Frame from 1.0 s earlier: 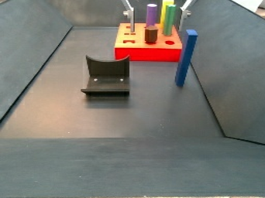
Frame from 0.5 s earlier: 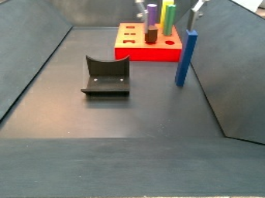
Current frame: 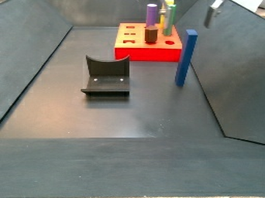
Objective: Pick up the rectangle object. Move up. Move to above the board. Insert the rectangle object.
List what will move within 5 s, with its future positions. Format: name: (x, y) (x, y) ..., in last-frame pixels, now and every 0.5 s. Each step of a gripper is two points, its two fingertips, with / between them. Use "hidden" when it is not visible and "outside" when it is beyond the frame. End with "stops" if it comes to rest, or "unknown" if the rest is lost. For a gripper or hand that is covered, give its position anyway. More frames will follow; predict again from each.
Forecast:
blue rectangular block: (186, 58) (186, 58) (186, 58) (187, 58) (188, 57) (189, 48) (189, 40) (189, 30) (187, 18) (188, 7) (174, 2)
gripper: (169, 27)/(204, 27) (171, 40)/(204, 39) (171, 49)/(203, 48) (181, 49)/(196, 48) (182, 50)/(196, 50) (181, 49)/(195, 48) (184, 32)/(199, 32) (183, 14)/(199, 14) outside outside outside

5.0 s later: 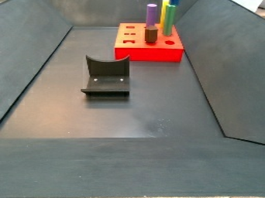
blue rectangular block: (174, 2) hidden hidden hidden hidden hidden hidden (132, 2) (127, 6) (127, 9) (128, 11)

